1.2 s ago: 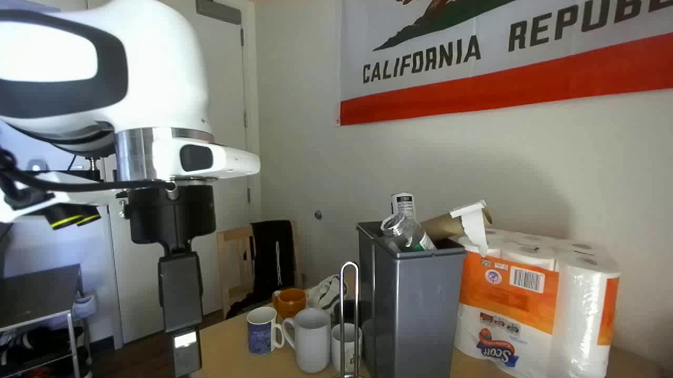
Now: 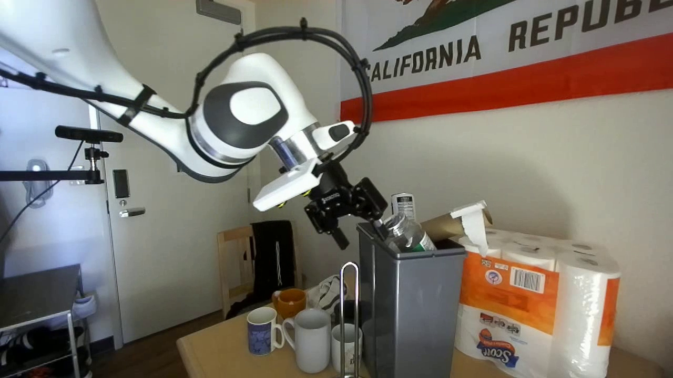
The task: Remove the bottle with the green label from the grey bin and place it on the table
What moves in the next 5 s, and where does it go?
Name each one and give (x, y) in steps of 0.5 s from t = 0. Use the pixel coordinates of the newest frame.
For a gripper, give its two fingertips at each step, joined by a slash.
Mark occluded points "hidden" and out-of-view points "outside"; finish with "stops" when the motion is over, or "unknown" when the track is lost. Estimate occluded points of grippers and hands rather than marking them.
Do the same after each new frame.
clear bottle with green label: (415, 249) (421, 248) (423, 249) (417, 250) (417, 250) (417, 250) (419, 251) (419, 245) (416, 223) (406, 195) (381, 179)
cardboard tube with paper scrap: (444, 227) (450, 227) (451, 228) (446, 228) (446, 228) (446, 228) (447, 228) (443, 220) (428, 207) (424, 216) (433, 239)
gripper: (384, 236)/(347, 246) (426, 210)/(393, 223) (421, 214)/(409, 219) (406, 214)/(404, 215) (416, 204)/(393, 213) (423, 211)/(386, 223) (416, 230)/(392, 237) (416, 228)/(391, 234) (411, 193)/(387, 204) (410, 163)/(384, 176) (386, 137)/(357, 148)

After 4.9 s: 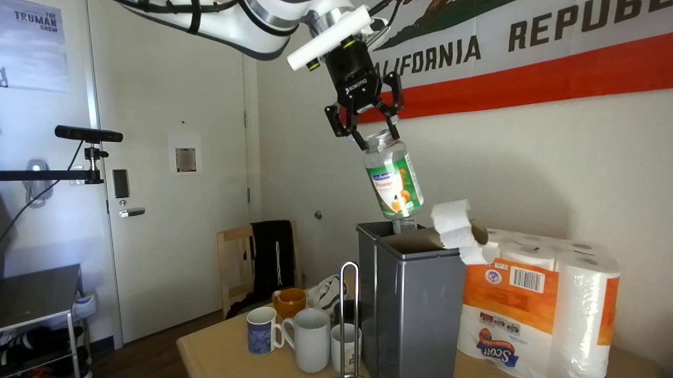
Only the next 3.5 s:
clear bottle with green label: (393, 176) (346, 188) (302, 228) (285, 271) (267, 315) (252, 355) (266, 356) (276, 358)
gripper: (396, 139)/(368, 151) (362, 151)/(331, 155) (324, 200)/(296, 196) (280, 258)/(255, 252) (263, 311)/(238, 307) (264, 332)/(239, 333) (270, 321)/(244, 325) (272, 319)/(232, 326)

